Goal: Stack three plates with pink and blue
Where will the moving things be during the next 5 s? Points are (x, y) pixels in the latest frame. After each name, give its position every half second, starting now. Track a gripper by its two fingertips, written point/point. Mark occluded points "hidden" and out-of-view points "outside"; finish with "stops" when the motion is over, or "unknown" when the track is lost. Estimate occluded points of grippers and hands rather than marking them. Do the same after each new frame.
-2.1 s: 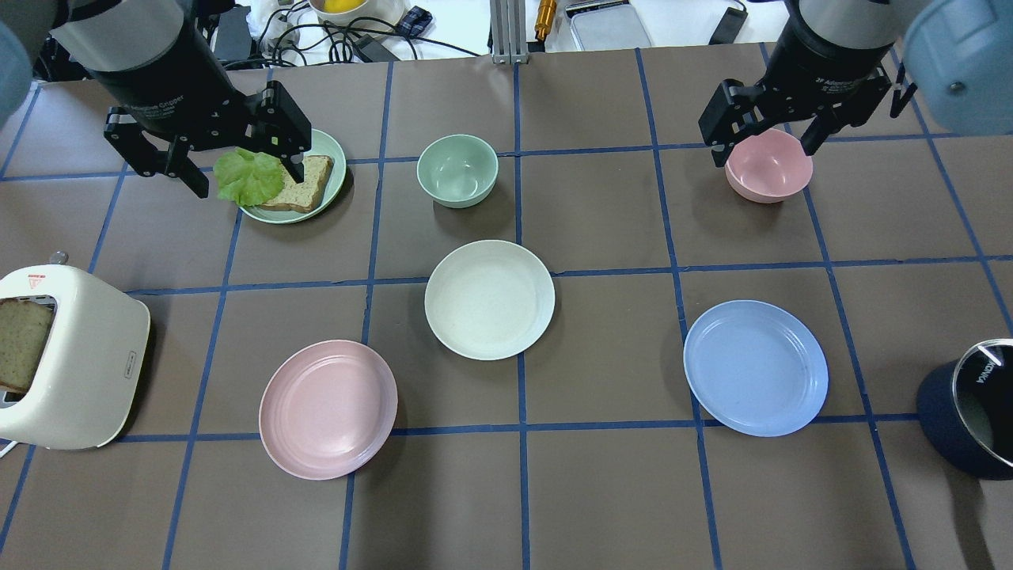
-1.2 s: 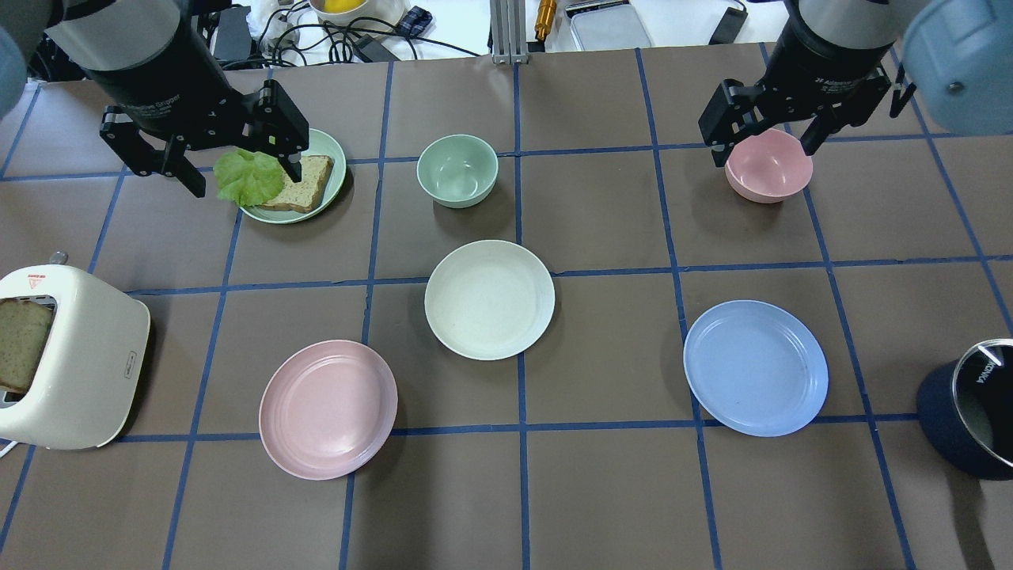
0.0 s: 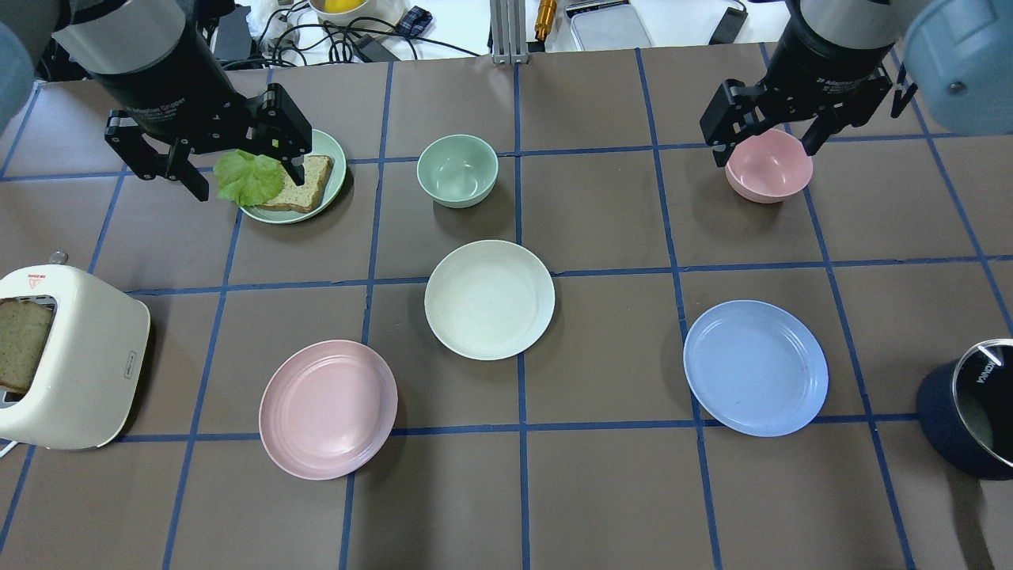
pink plate: (328, 409) (328, 409) (328, 409) (328, 409) (328, 409) (327, 409) (326, 409) (325, 409) (336, 382) (359, 332) (418, 294)
robot's left gripper: (210, 193)/(298, 179) (215, 200)/(303, 187) (240, 215)/(324, 202) (289, 266)/(367, 259) (337, 338)/(405, 334) (362, 398)/(424, 393) (361, 407)/(412, 407) (374, 411)/(400, 411) (390, 386)/(393, 386) (420, 312)/(423, 312) (481, 261)/(484, 261)

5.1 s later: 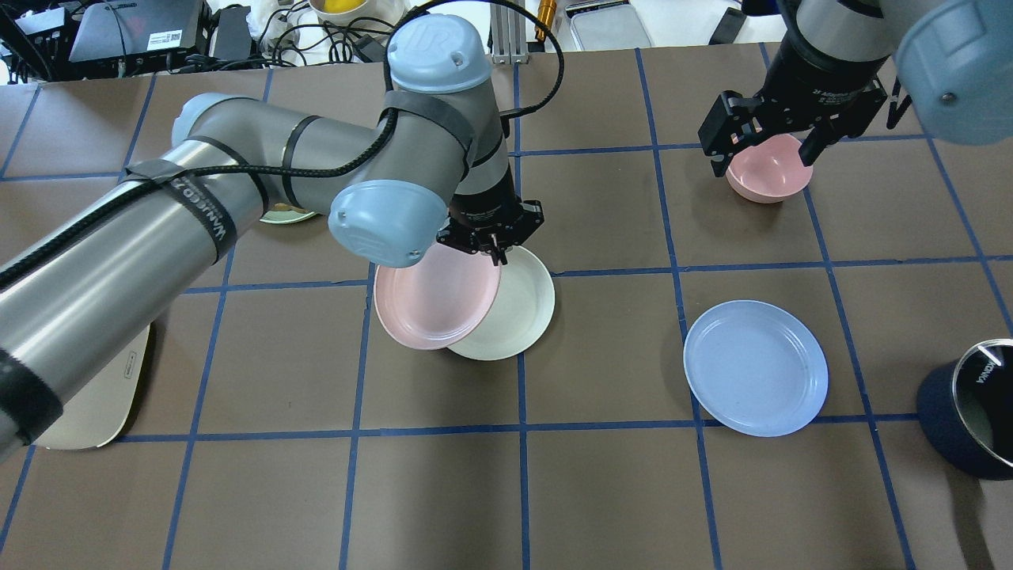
pink plate: (437, 287) (475, 289) (476, 294) (480, 296) stops
robot's left gripper: (496, 258)/(499, 257) (536, 262)/(539, 261) (534, 271)/(537, 271) (537, 279)/(540, 279) (526, 262)/(565, 254) (465, 215)/(528, 197) (384, 211)/(459, 194) (282, 206)/(366, 193) (211, 173)/(296, 154) (203, 173)/(287, 153) (202, 173)/(287, 153)
robot's right gripper: (720, 168)/(800, 159) (720, 165)/(800, 156) (748, 177)/(827, 171) (792, 249)/(864, 249) (807, 311)/(874, 312) (810, 349)/(873, 347) (801, 355)/(860, 347) (798, 356)/(850, 351) (811, 362)/(842, 361) (818, 364)/(829, 364) (816, 365)/(820, 366)

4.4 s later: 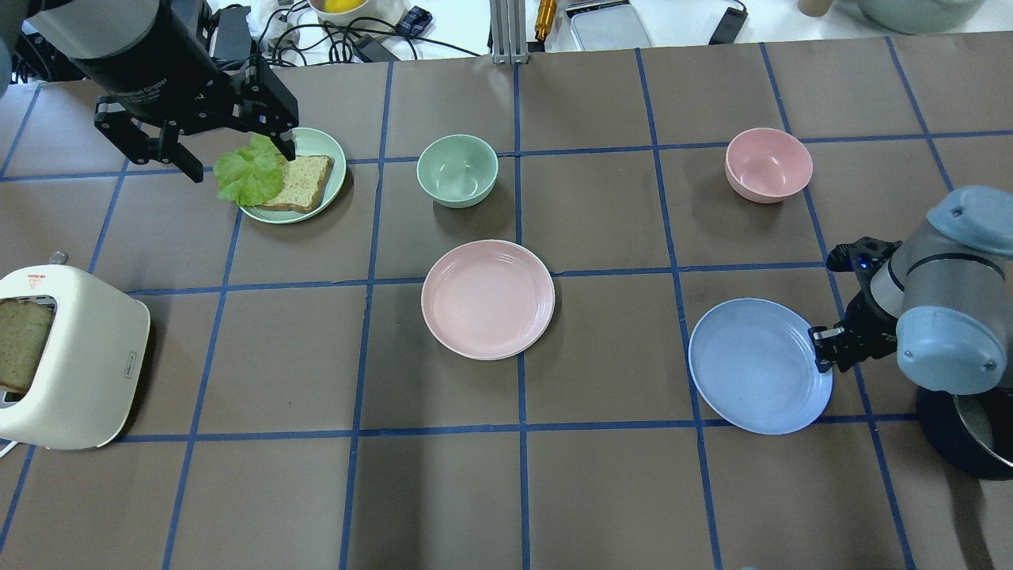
blue plate: (760, 366) (751, 362) (741, 357) (706, 336) (619, 281) (568, 267) (508, 278) (500, 283) (492, 291) stops
robot's right gripper: (819, 364)/(833, 364) (817, 365)/(821, 366) (807, 358)/(810, 359) (768, 338)/(770, 339) (683, 289)/(686, 290) (618, 275)/(621, 276) (570, 289)/(572, 290) (562, 294)/(565, 295) (556, 305)/(559, 306) (545, 283)/(585, 297) (623, 217)/(689, 210)

